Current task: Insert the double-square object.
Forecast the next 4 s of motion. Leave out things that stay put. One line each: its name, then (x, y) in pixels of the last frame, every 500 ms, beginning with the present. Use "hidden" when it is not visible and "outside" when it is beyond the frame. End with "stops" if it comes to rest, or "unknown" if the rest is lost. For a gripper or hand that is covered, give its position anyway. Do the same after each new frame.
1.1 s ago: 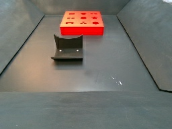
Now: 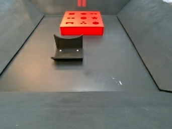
red double-square peg: (82, 1) (76, 2) (70, 4) (68, 6) (70, 8) (71, 9) (71, 9) stops

